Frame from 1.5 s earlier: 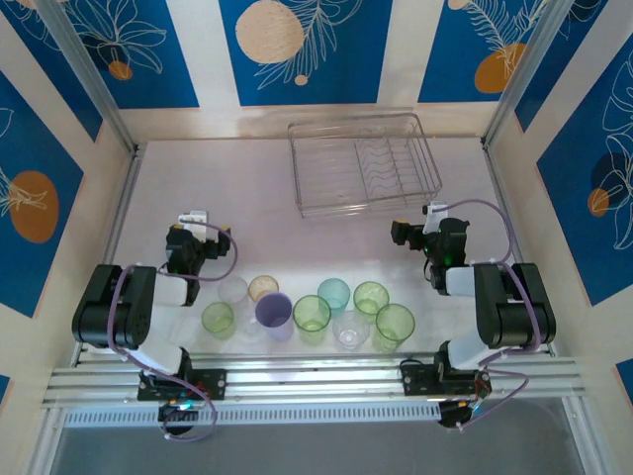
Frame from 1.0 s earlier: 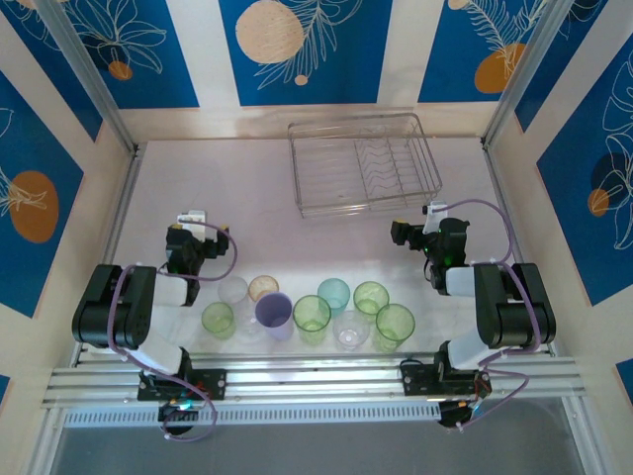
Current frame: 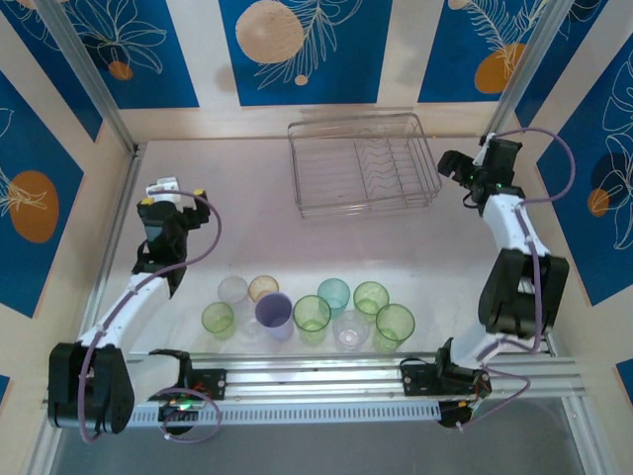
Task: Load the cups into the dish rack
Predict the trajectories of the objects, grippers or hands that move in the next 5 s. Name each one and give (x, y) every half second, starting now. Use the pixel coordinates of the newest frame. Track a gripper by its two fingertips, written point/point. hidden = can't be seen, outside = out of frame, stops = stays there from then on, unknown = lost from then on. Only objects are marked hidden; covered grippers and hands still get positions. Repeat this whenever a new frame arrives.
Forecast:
wire dish rack: (362, 166) (360, 167) (359, 167) (357, 167) (326, 199) (311, 221) (321, 227) stops
robot's left gripper: (157, 199)/(196, 193) (180, 210)/(216, 208) (189, 219)/(225, 217) (187, 217)/(223, 216) (179, 222)/(217, 219) (179, 234)/(216, 232) (185, 237)/(221, 236) (191, 238)/(226, 238) (195, 241)/(230, 239) stops
robot's right gripper: (446, 161)/(474, 173) (441, 153)/(467, 165) (410, 152)/(433, 157) (418, 165)/(422, 165) (392, 204)/(394, 204) (390, 233)/(392, 234) (394, 244)/(400, 245) (399, 249)/(422, 253) (401, 243)/(418, 247) (397, 233)/(400, 233) (393, 224)/(398, 224)

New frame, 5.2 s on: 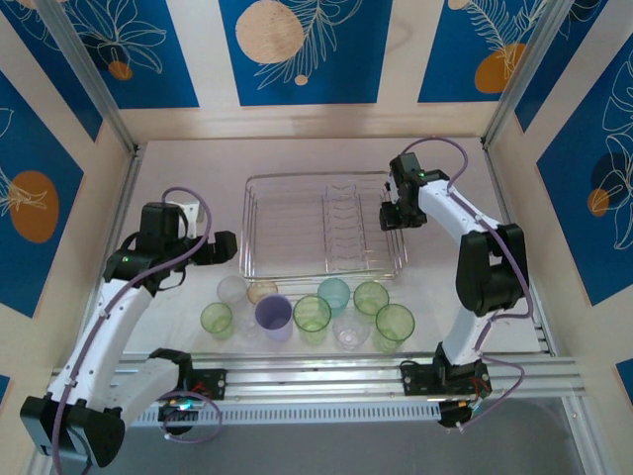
tall green cup: (393, 328) (393, 328) (393, 328) (393, 328) (393, 298) (394, 268) (337, 207) (306, 187) (296, 193) (286, 195) (272, 196)
robot's left gripper: (197, 245)/(232, 242) (196, 243)/(231, 241) (198, 239)/(231, 237) (201, 235)/(234, 233) (203, 236)/(235, 233) (228, 222)/(252, 223) (272, 205)/(271, 220) (281, 199)/(276, 214) (280, 198)/(276, 209) (269, 192)/(276, 196) (235, 187)/(259, 189)
robot's right gripper: (388, 225)/(404, 223) (400, 222)/(419, 225) (404, 312)/(424, 314) (408, 317)/(422, 320) (415, 316)/(415, 316) (420, 269)/(421, 269) (357, 182)/(357, 183) (339, 185)/(339, 185) (323, 193)/(324, 193) (326, 188)/(333, 194) (417, 215)/(427, 221)

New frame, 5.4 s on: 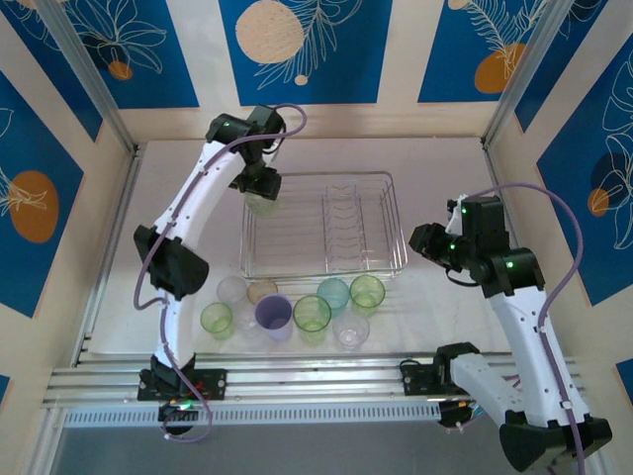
robot's left gripper: (246, 188)/(268, 195) (256, 193)/(276, 202) (257, 190)/(277, 198) (254, 190)/(274, 197) (254, 190)/(275, 197) (255, 192)/(276, 199) (248, 190)/(281, 200) (241, 172)/(277, 182) (227, 214)/(263, 218) (236, 217)/(269, 224) (240, 222)/(271, 229)
robot's right gripper: (414, 238)/(424, 243) (411, 245)/(422, 250) (411, 249)/(422, 253) (411, 249)/(422, 254) (411, 249)/(424, 254) (411, 251)/(424, 256) (410, 253)/(424, 259) (396, 263)/(411, 268) (377, 280)/(391, 283) (375, 288)/(388, 289) (387, 295)/(388, 295)

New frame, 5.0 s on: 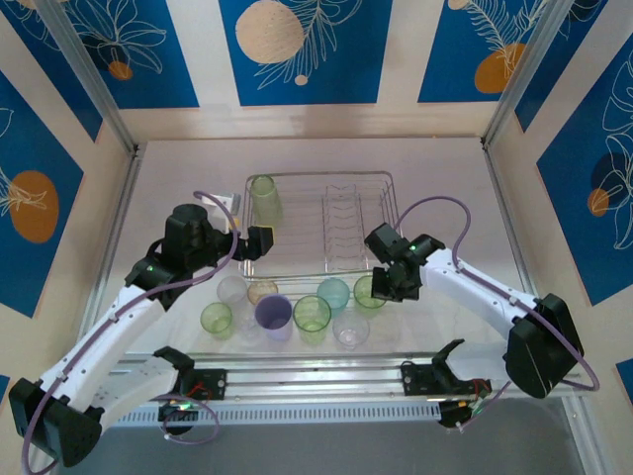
short green cup: (370, 296) (407, 268) (357, 213) (355, 218) (353, 223) (342, 219) (328, 213) (310, 213) (280, 237) (265, 235) (266, 232)
robot's left gripper: (240, 222)/(271, 229) (265, 210)/(285, 224) (329, 212)/(327, 236) (338, 212)/(337, 233) (335, 216)/(341, 238) (341, 218)/(342, 236) (335, 218)/(339, 229) (288, 218)/(309, 222) (260, 240)/(280, 249) (249, 232)/(269, 239) (248, 229)/(272, 238)
robot's right gripper: (387, 294)/(388, 294) (424, 272)/(425, 273) (377, 215)/(377, 216) (372, 218)/(372, 218) (373, 227)/(373, 227) (365, 223)/(365, 223) (361, 221)/(364, 223) (398, 232)/(411, 239) (404, 245)/(417, 252) (404, 250)/(418, 256) (392, 255)/(406, 261)

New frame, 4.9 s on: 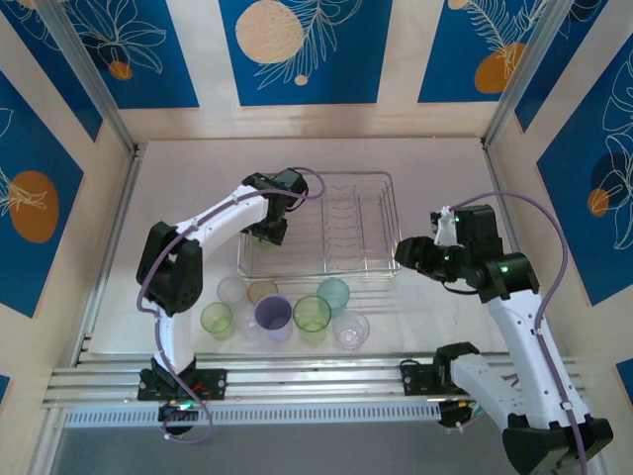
tall green cup: (312, 319) (312, 319) (312, 319) (312, 319) (317, 307) (330, 279) (343, 251) (338, 233) (316, 237) (315, 236) (282, 245)
robot's left gripper: (250, 230)/(270, 237) (243, 224)/(277, 235) (216, 228)/(255, 234) (192, 247)/(232, 244) (194, 248)/(233, 243) (197, 247)/(235, 243) (219, 232)/(252, 234) (287, 228)/(295, 248) (297, 230)/(296, 250) (294, 232)/(297, 244) (247, 240)/(271, 240)
robot's right gripper: (396, 253)/(410, 259) (366, 273)/(383, 274) (323, 293)/(340, 289) (314, 307)/(332, 299) (322, 310)/(331, 305) (332, 306)/(333, 305) (380, 274)/(381, 273) (369, 235)/(369, 235) (348, 238)/(348, 238) (339, 233)/(347, 236) (393, 235)/(407, 242)

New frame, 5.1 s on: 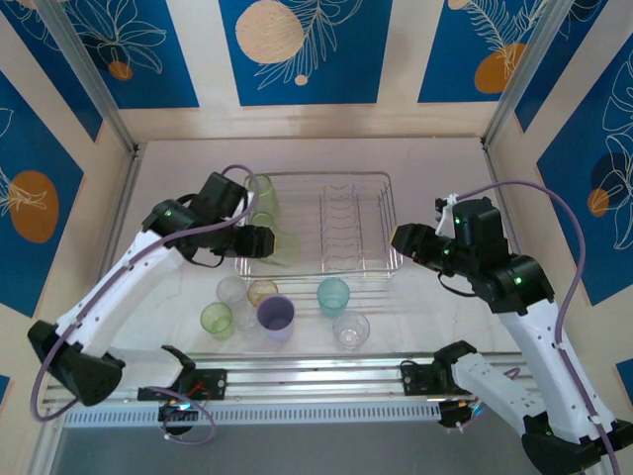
tall green cup: (275, 247) (263, 252) stops
purple cup: (277, 318) (277, 318) (277, 318) (277, 318) (277, 318) (277, 318) (277, 318) (277, 318) (291, 315) (314, 296) (351, 232)
robot's left gripper: (244, 245)/(269, 246) (240, 247)/(266, 254) (244, 245)/(267, 254) (246, 243)/(270, 251) (246, 240)/(270, 248) (236, 238)/(273, 247) (200, 229)/(242, 228) (181, 249)/(220, 239) (184, 252)/(223, 243) (218, 246)/(250, 249) (298, 246)/(307, 266)
robot's right gripper: (394, 236)/(408, 242) (394, 243)/(408, 250) (391, 247)/(406, 254) (369, 257)/(388, 262) (362, 261)/(381, 263) (351, 266)/(370, 267) (306, 288)/(327, 283) (279, 305)/(295, 297) (294, 305)/(296, 304) (336, 289)/(336, 288) (371, 233)/(372, 233)

